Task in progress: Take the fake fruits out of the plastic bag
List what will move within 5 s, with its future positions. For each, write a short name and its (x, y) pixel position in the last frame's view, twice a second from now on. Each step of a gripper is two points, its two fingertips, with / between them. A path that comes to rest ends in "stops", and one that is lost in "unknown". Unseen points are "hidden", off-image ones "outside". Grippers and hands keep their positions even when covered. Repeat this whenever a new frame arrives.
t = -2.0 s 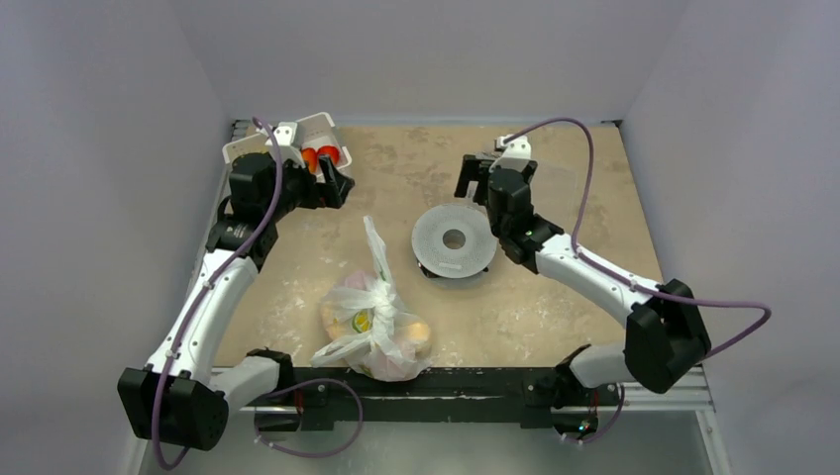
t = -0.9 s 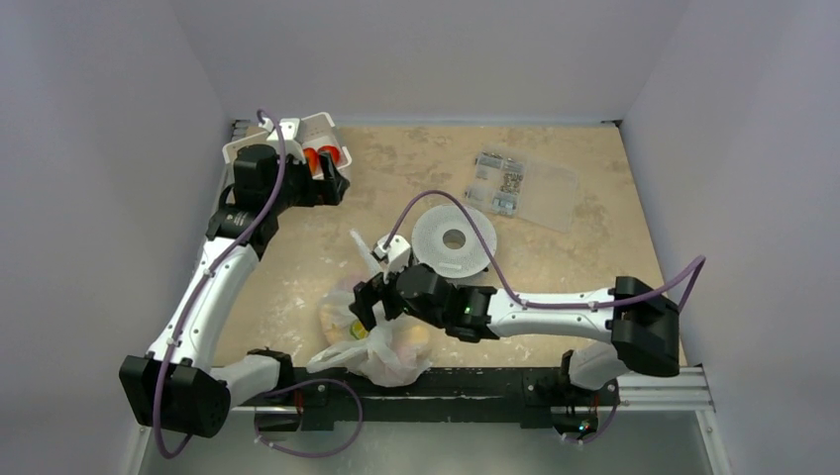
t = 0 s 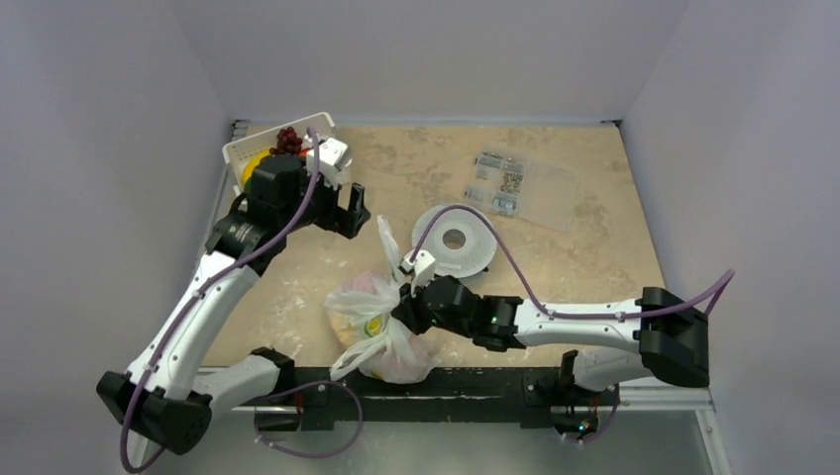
white plastic bag with lemon print: (379, 324) (385, 308) (385, 307) (384, 303) (380, 296) (376, 291) (358, 274) stops
robot's left gripper: (335, 195)/(370, 214) (360, 235)/(385, 265) (380, 259)/(394, 278) (385, 266)/(385, 267) (378, 262)/(379, 264) (374, 259)/(375, 261) (350, 240)/(351, 241) (351, 240)/(352, 241) (351, 241)/(353, 242) (350, 239)/(351, 241) (342, 234)/(343, 235)
robot's right gripper: (394, 310)/(395, 309) (389, 285)/(390, 284) (390, 282)/(391, 281) (391, 284)/(401, 275) (392, 288)/(407, 275) (389, 283)/(395, 279) (389, 285)/(390, 284) (391, 291)/(403, 283) (368, 282)/(379, 275) (375, 274)/(376, 273) (409, 301)/(411, 301)

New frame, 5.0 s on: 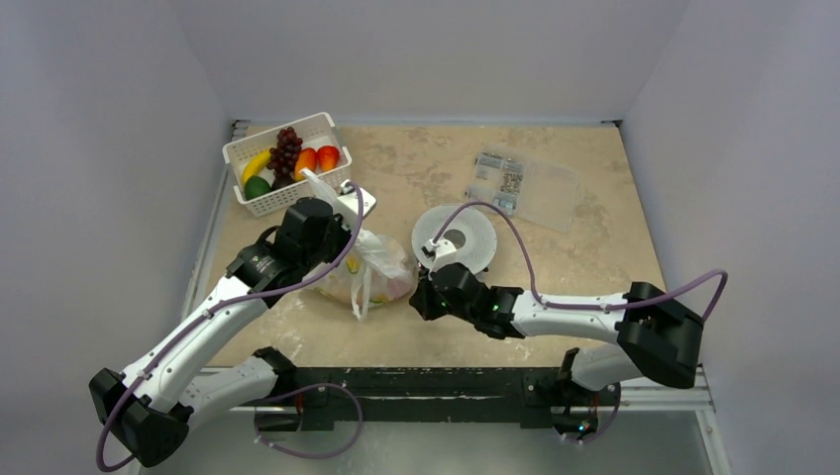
robot's left gripper: (342, 234)/(344, 235) (344, 235)/(346, 236) (348, 237)/(349, 238) (348, 237)/(349, 238) (343, 234)/(344, 236) (340, 233)/(342, 234) (329, 228)/(360, 249) (341, 276)/(367, 270) (351, 261)/(377, 268) (345, 259)/(371, 270) (346, 263)/(348, 264)
robot's right gripper: (409, 301)/(411, 300) (382, 259)/(398, 257) (361, 239)/(391, 246) (364, 246)/(383, 252) (382, 265)/(386, 266) (394, 280)/(397, 280) (389, 278)/(393, 277) (389, 276)/(392, 274) (386, 279)/(390, 277) stops

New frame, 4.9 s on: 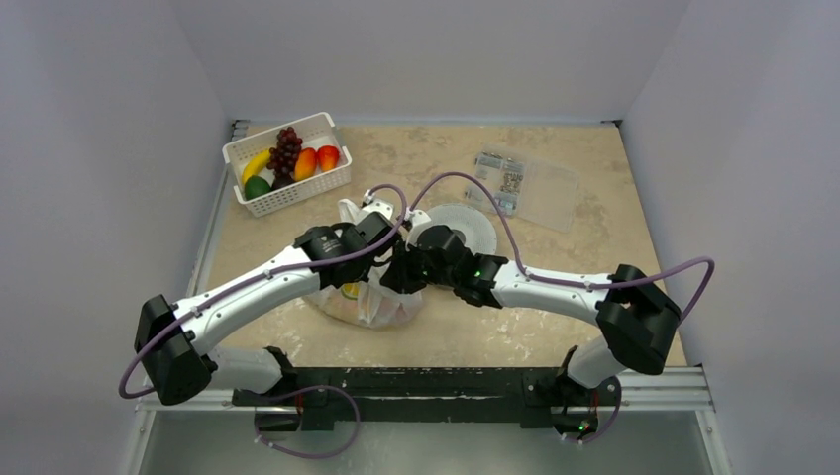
robot's left gripper: (349, 263)/(352, 264) (306, 269)/(308, 269) (317, 275)/(319, 276) (315, 269)/(317, 269) (310, 266)/(312, 267) (309, 264)/(311, 265) (305, 263)/(307, 263) (299, 265)/(301, 265) stops
robot's right gripper: (381, 281)/(385, 280) (395, 289)/(397, 288) (383, 276)/(396, 267) (361, 302)/(371, 284) (361, 291)/(371, 277) (355, 293)/(356, 291) (370, 325)/(370, 323) (396, 319)/(396, 318) (379, 320)/(380, 316) (354, 324)/(358, 304) (358, 323)/(361, 314)

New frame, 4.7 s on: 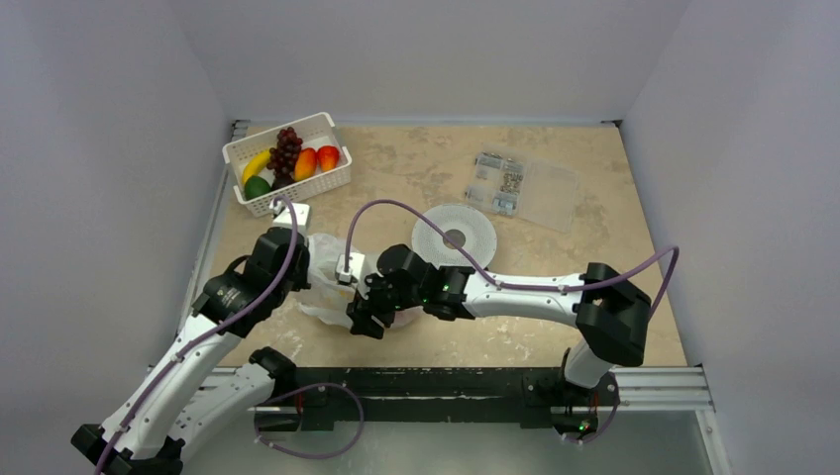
white plastic bag with lemon print: (352, 283) (353, 287) (354, 290) (355, 291) (349, 283) (319, 269) (323, 251) (336, 246) stops
robot's left gripper: (299, 265)/(301, 265) (293, 265)/(295, 265) (275, 276)/(311, 276) (305, 307)/(342, 304) (324, 290)/(326, 290) (241, 243)/(243, 243) (240, 270)/(242, 270) (276, 288)/(278, 288) (280, 303)/(282, 303) stops
robot's right gripper: (351, 330)/(357, 307) (382, 326)/(383, 324) (383, 328)/(384, 326) (379, 332)/(380, 331) (377, 323)/(378, 322) (365, 229)/(366, 227) (346, 174)/(347, 173) (356, 170)/(357, 170) (387, 180)/(412, 167) (335, 229)/(378, 199) (334, 214)/(359, 198)

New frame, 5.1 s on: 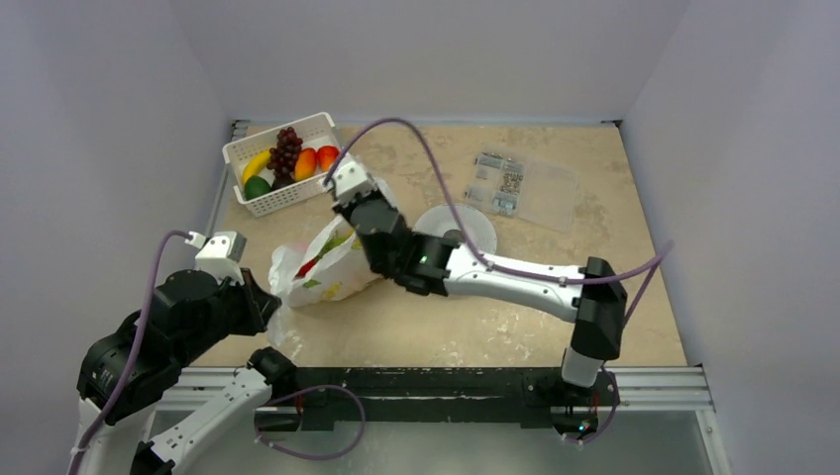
white plastic bag with lemon print: (339, 251) (358, 243) (368, 244) (370, 244) (369, 247) (369, 251) (369, 256) (371, 274) stops
green fake fruit: (337, 243) hidden (358, 251) hidden (365, 256) (365, 257) (364, 258) (353, 257) stops
robot's left gripper: (279, 299)/(281, 299) (275, 283)/(277, 283) (328, 302)/(330, 302) (336, 300)/(337, 300) (313, 297)/(338, 302) (301, 250)/(345, 250) (330, 243)/(339, 241) (310, 248)/(316, 247) (312, 270)/(335, 266) (308, 279)/(332, 257) (326, 271)/(344, 245)
robot's right gripper: (358, 183)/(365, 179) (356, 102)/(357, 101) (362, 140)/(389, 132) (364, 211)/(401, 206) (382, 260)/(384, 260) (380, 255)/(381, 254) (387, 259)/(389, 258) (415, 296)/(416, 296) (401, 274)/(418, 261) (406, 253)/(429, 229) (399, 258)/(412, 230)

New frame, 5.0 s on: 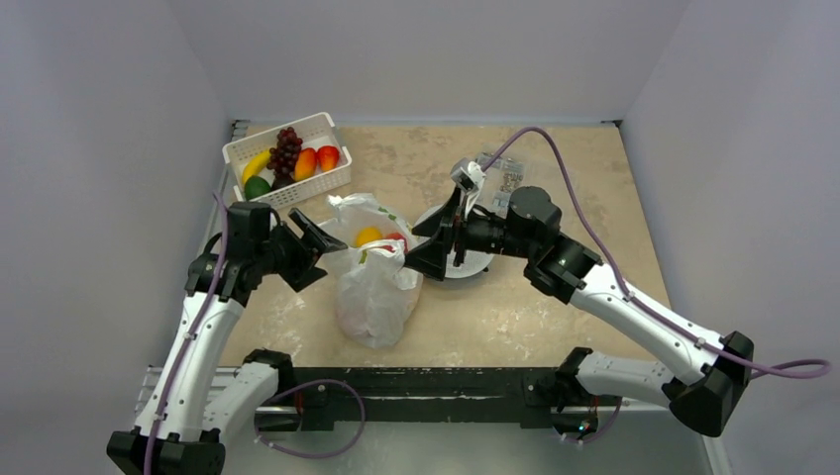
white plastic bag with lemon print: (371, 269) (371, 269) (372, 269) (369, 268) (370, 263) (371, 264) (371, 266) (373, 263) (368, 217) (365, 266) (366, 269)
yellow-orange fake fruit: (369, 239) (369, 239) (369, 239) (369, 240) (370, 242) (368, 243) (367, 244) (367, 244) (362, 213) hidden hidden
red fake peach: (394, 245) (394, 245) (394, 245) (394, 246) (396, 248) (395, 248) (394, 248) (396, 247) (392, 213) hidden hidden
green fake fruit: (354, 256) (354, 256) (354, 256) (356, 256) (362, 259) (361, 260) (360, 261) (364, 260) (371, 229) (371, 252) (367, 249)
robot's left gripper: (326, 271)/(344, 245) (308, 277)/(330, 251) (325, 261)/(346, 229) (331, 238)/(332, 237) (340, 233)/(341, 232) (337, 237)/(338, 237) (334, 238)/(336, 238) (339, 232)/(340, 231) (325, 178)/(325, 178) (303, 267)/(324, 253) (329, 278)/(346, 279)
robot's right gripper: (399, 259)/(412, 230) (399, 272)/(404, 238) (403, 284)/(402, 246) (342, 295)/(342, 292) (347, 357)/(347, 354) (362, 381)/(366, 343) (385, 295)/(419, 277) (394, 280)/(397, 281) (393, 221)/(394, 220) (396, 302)/(397, 302) (393, 292)/(394, 291)

